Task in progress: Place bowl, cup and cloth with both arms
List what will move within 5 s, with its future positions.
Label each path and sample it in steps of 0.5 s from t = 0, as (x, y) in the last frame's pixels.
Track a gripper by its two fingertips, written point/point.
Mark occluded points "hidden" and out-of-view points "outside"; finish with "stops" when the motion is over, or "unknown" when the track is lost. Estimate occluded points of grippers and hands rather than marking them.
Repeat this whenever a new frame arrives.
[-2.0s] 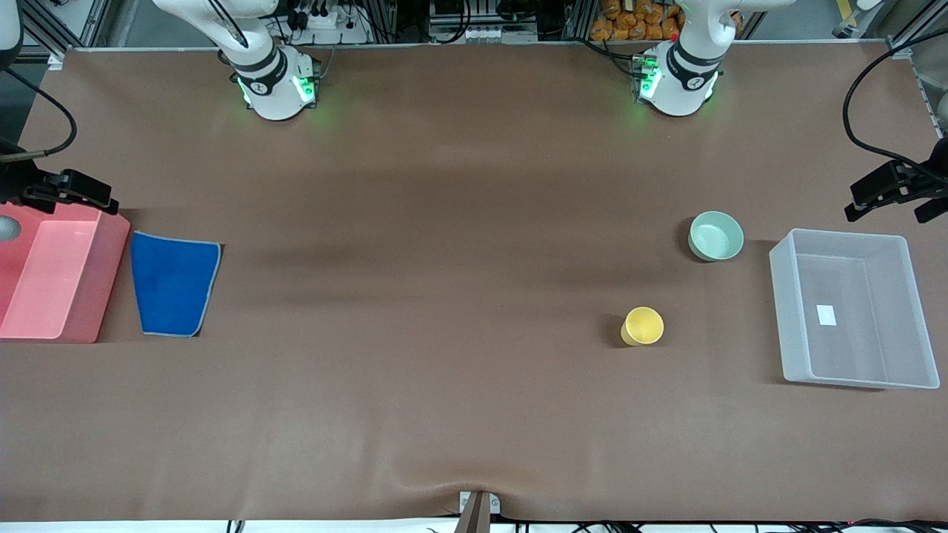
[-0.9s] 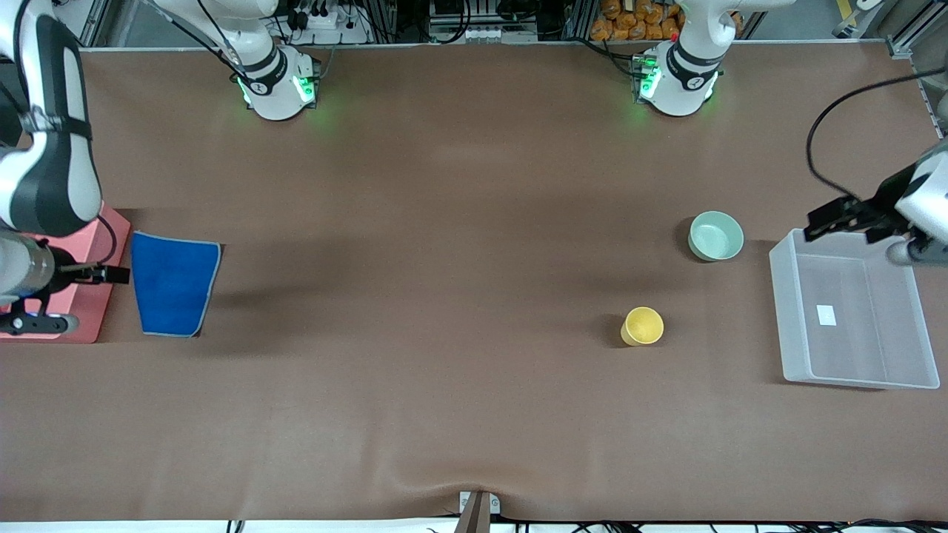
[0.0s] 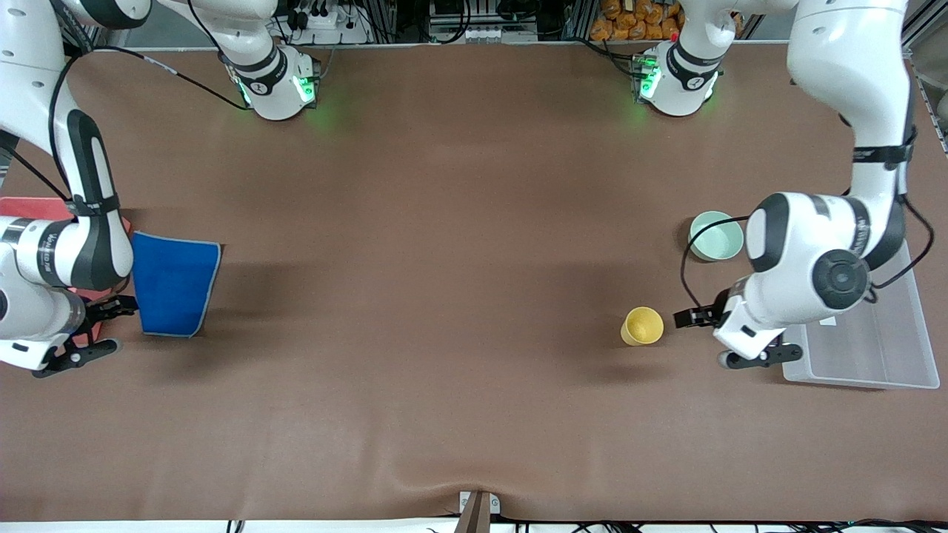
blue cloth: (175, 283) (175, 283) (175, 283) (172, 286) (159, 289) (121, 276) (71, 261) (43, 246) (36, 244) stops
yellow cup: (641, 327) (641, 327) (641, 327) (643, 333) (679, 342) (769, 332) (839, 319) (847, 327) (837, 336) stops
robot's left gripper: (682, 322)/(725, 316) (655, 329)/(696, 321) (651, 327)/(683, 321) (655, 329)/(658, 328) (684, 341)/(685, 340) (786, 328)/(787, 328) (871, 310)/(873, 310) (869, 326)/(870, 326) (844, 340)/(846, 340) (833, 342)/(855, 344) (863, 330)/(901, 334)
robot's right gripper: (80, 328)/(128, 311) (120, 323)/(160, 308) (128, 313)/(166, 300) (150, 308)/(162, 305) (143, 305)/(145, 304) (81, 279)/(83, 278) (27, 267)/(29, 266) outside outside outside outside

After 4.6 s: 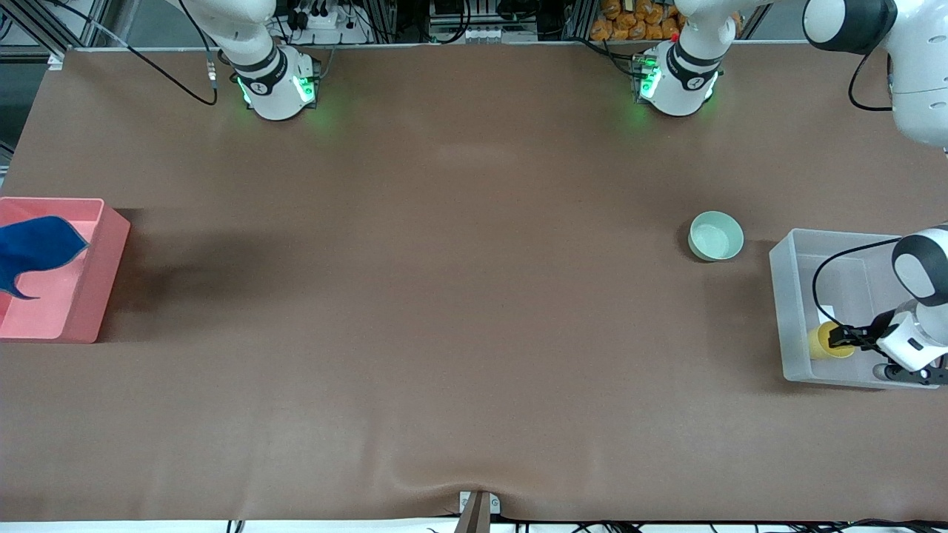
blue cloth: (33, 250) (31, 246) (31, 251) (33, 272) (38, 292) (47, 293) (54, 273) (59, 258) stops
mint green bowl: (715, 237) (715, 237) (715, 237) (715, 237) (715, 237) (715, 237) (717, 239) (721, 246) (765, 252) (843, 253) (855, 265)
robot's left gripper: (833, 343)/(861, 345) (869, 323)/(908, 327) (824, 293)/(861, 294) (754, 265)/(787, 262) (734, 247)/(762, 243) (725, 239)/(750, 235) (731, 241)/(752, 238) (739, 245)/(741, 244) (784, 251)/(785, 250) (879, 249)/(880, 249) (878, 268)/(880, 268)
robot's right gripper: outside outside outside outside (6, 298)/(8, 297) (31, 303)/(33, 302) (51, 283)/(53, 282) (54, 266)/(62, 262) (24, 252)/(53, 232) outside/(29, 211) (6, 242)/(41, 217)

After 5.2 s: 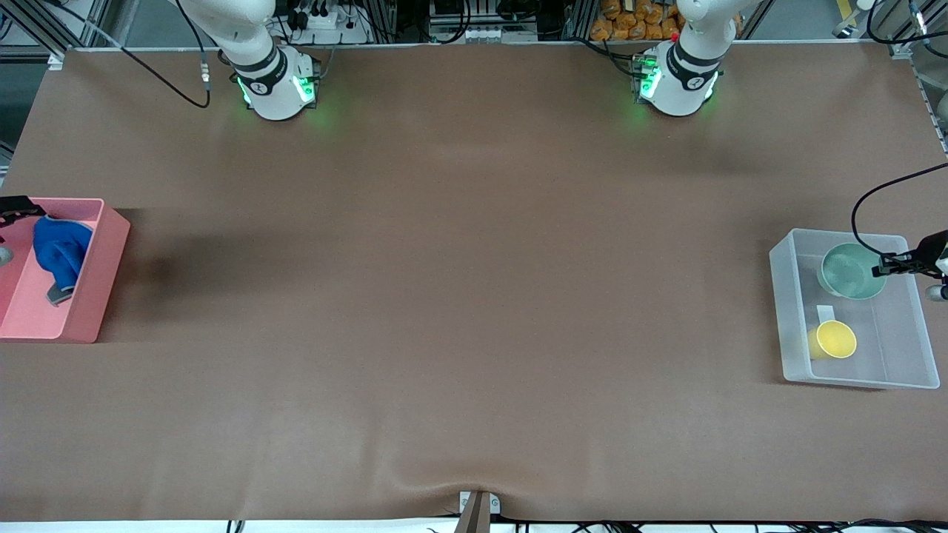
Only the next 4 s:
mint green bowl: (852, 272) (834, 281) stops
robot's left gripper: (877, 272)/(878, 272) (857, 282)/(858, 282) (849, 287)/(868, 288) (856, 300)/(902, 305) (849, 290)/(898, 294) (842, 269)/(892, 268) (816, 225)/(870, 221) (832, 235)/(887, 231) (835, 237)/(890, 233)
robot's right gripper: (2, 237)/(41, 212) outside/(36, 178) (2, 186)/(60, 169) (33, 185)/(92, 183) (17, 171)/(77, 172) (25, 166)/(78, 171) (23, 166)/(80, 168) (8, 169)/(69, 168) (24, 170)/(85, 167)

